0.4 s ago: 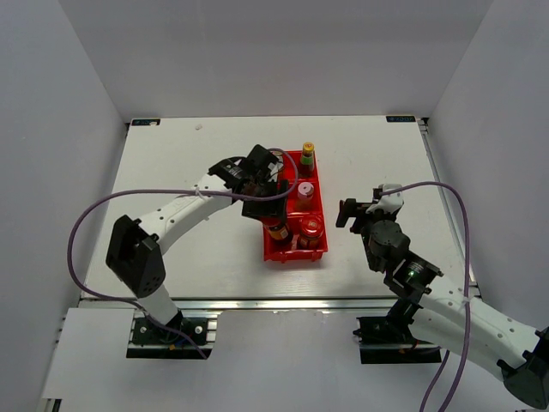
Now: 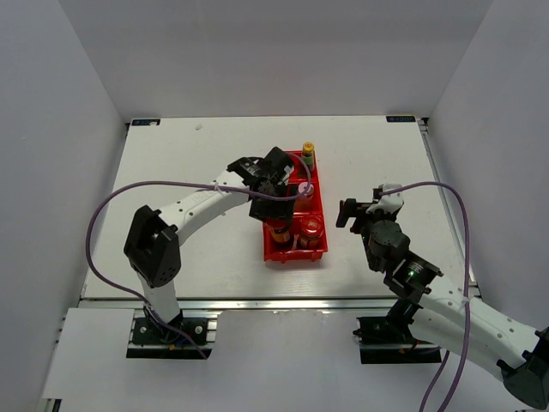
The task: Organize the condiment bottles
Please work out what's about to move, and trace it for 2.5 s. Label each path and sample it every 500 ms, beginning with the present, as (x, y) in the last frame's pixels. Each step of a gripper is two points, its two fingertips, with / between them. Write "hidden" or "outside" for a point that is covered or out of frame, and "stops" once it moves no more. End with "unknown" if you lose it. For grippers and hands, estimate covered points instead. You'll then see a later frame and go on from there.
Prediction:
robot's left gripper: (269, 221)/(291, 224) (269, 223)/(291, 227) (271, 221)/(296, 226) (270, 213)/(298, 218) (188, 189)/(215, 177) (157, 191)/(181, 172)
robot's right gripper: (342, 200)/(372, 200) (342, 200)/(372, 200) (342, 200)/(372, 200) (342, 200)/(372, 200) (361, 192)/(389, 200) (372, 190)/(399, 201)

